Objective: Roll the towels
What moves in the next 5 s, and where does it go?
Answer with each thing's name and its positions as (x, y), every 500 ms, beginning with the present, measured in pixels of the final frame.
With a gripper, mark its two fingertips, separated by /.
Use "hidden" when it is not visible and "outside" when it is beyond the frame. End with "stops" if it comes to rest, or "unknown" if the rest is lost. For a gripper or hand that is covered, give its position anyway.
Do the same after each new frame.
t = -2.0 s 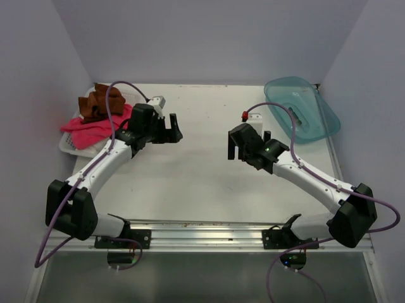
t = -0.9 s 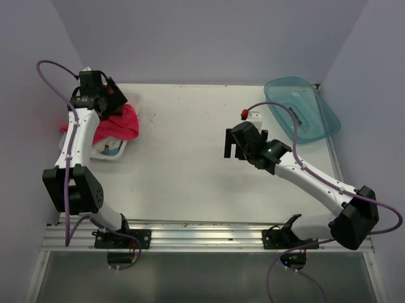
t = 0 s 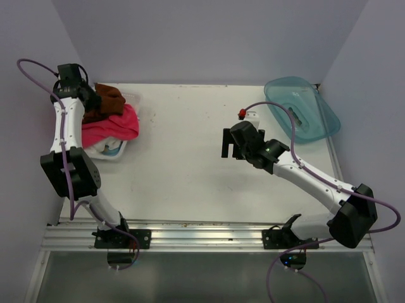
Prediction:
brown towel: (101, 104) (103, 102) (129, 108) (173, 127) (202, 162) (206, 163) (206, 163) (206, 163) (206, 163) (206, 162) (210, 154)
robot's left gripper: (95, 106)/(99, 103) (108, 78)/(108, 78) (149, 69)/(149, 69) (211, 101)/(211, 101) (244, 133)/(252, 134) (197, 126)/(211, 126) (162, 168)/(178, 168) (163, 167)/(177, 167) (159, 156)/(172, 155) (169, 152)/(169, 152) (172, 137)/(172, 137)
robot's right gripper: (225, 149)/(248, 149) (225, 149)/(247, 149) (239, 137)/(263, 139) (255, 133)/(281, 138) (268, 137)/(293, 144) (256, 149)/(280, 152) (258, 164)/(275, 169) (251, 164)/(263, 168) (251, 163)/(258, 166) (254, 167)/(254, 167) (259, 156)/(259, 156)

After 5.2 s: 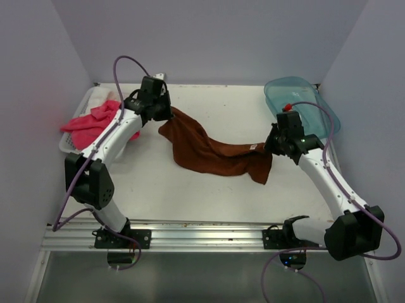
brown towel: (212, 150) (211, 125) (214, 154) (215, 172) (214, 172) (214, 170) (215, 165) stops
robot's left gripper: (172, 116)/(172, 116) (164, 95)/(164, 95) (154, 111)/(154, 111) (160, 132)/(174, 130) (150, 162)/(160, 161) (146, 167)/(155, 166) (150, 154)/(160, 153) (143, 171)/(152, 168) (145, 177)/(153, 175) (149, 172)/(149, 172) (150, 170)/(150, 170)
robot's right gripper: (265, 147)/(265, 147) (288, 124)/(288, 124) (307, 137)/(307, 137) (272, 141)/(287, 145) (271, 175)/(279, 178) (261, 181)/(269, 184) (263, 161)/(272, 166) (268, 160)/(281, 167) (269, 172)/(286, 180) (277, 180)/(290, 188) (273, 185)/(281, 190)

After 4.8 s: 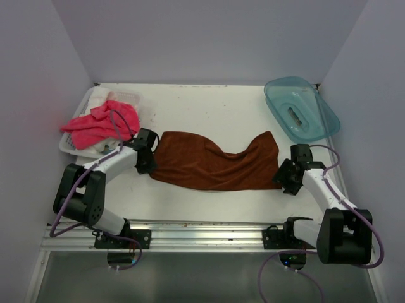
brown towel: (215, 163) (215, 163) (215, 163) (214, 158) (213, 136) (221, 142) (221, 161) (218, 180) (218, 169) (215, 167) (215, 170)
robot's left gripper: (150, 171)/(150, 171) (150, 168)/(150, 168) (151, 167)/(151, 167) (151, 161)/(151, 161) (142, 104)/(142, 104) (134, 105)/(134, 105) (114, 118)/(114, 118) (146, 139)/(146, 139) (155, 130)/(155, 130) (150, 141)/(150, 141) (148, 162)/(148, 162)
robot's right gripper: (273, 183)/(284, 191) (277, 186)/(277, 186) (272, 179)/(278, 184) (278, 179)/(278, 179) (304, 122)/(304, 122) (320, 135)/(320, 135) (345, 163)/(345, 163) (304, 161)/(304, 161) (289, 143)/(289, 143) (288, 157)/(288, 157) (284, 179)/(284, 179)

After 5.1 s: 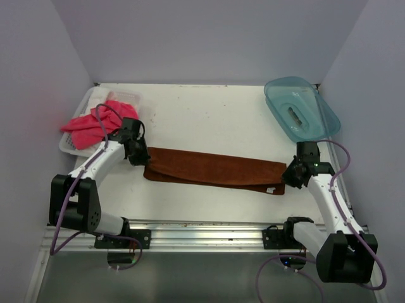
brown towel: (215, 170) (215, 170) (215, 170) (215, 170) (215, 170) (215, 170) (217, 170) (230, 170) (232, 171) (227, 171) (220, 172)
robot's left gripper: (148, 163)/(148, 163) (149, 166)/(149, 166) (142, 167)/(152, 164) (162, 167)/(167, 166) (158, 174)/(163, 173) (157, 173)/(161, 172) (156, 173)/(161, 172) (166, 175)/(170, 174) (187, 181)/(192, 180) (171, 165)/(176, 164) (173, 174)/(176, 174)
robot's right gripper: (284, 181)/(284, 181) (283, 184)/(283, 184) (280, 180)/(289, 187) (281, 178)/(283, 179) (279, 177)/(287, 181) (280, 176)/(289, 181) (281, 177)/(281, 177) (294, 172)/(294, 172) (307, 148)/(307, 148) (259, 140)/(259, 140) (217, 147)/(217, 147)

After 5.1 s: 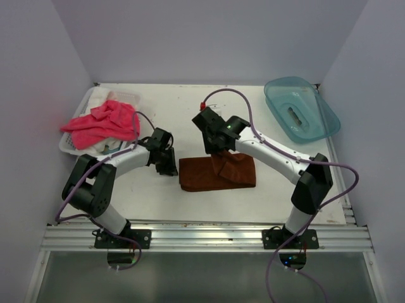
robot's left gripper: (173, 174)/(177, 173) (175, 174)/(179, 173) (176, 173)/(180, 173) (177, 173)/(180, 173) (173, 174)/(176, 173) (178, 165)/(182, 165) (185, 171)/(188, 171) (197, 149)/(199, 149) (196, 137)/(201, 138) (187, 155)/(191, 156) (192, 145)/(196, 146)
robot's right gripper: (212, 149)/(212, 149) (201, 156)/(201, 156) (194, 158)/(194, 158) (189, 165)/(189, 165) (185, 163)/(191, 162) (236, 163)/(236, 163) (243, 159)/(243, 159) (245, 178)/(245, 178) (241, 178)/(241, 178) (239, 182)/(239, 182) (231, 191)/(231, 191)

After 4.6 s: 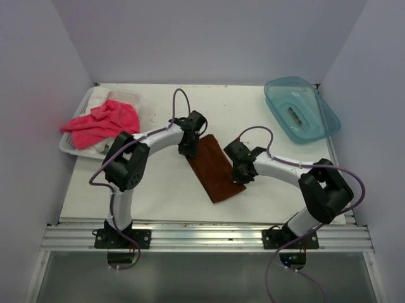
robot's left gripper: (188, 156)/(191, 156) (190, 144)/(194, 145) (186, 158)/(192, 158) (187, 192)/(195, 191) (194, 196)/(199, 195) (194, 196)/(199, 196) (192, 198)/(196, 198) (195, 199)/(198, 199) (197, 199)/(197, 199) (201, 187)/(201, 187) (197, 180)/(197, 180)
robot's right gripper: (239, 183)/(239, 183) (232, 190)/(232, 190) (230, 183)/(232, 183) (229, 196)/(236, 195) (228, 197)/(233, 196) (229, 196)/(235, 195) (229, 196)/(234, 195) (228, 197)/(232, 196) (230, 196)/(230, 196) (229, 185)/(229, 185) (227, 178)/(227, 178)

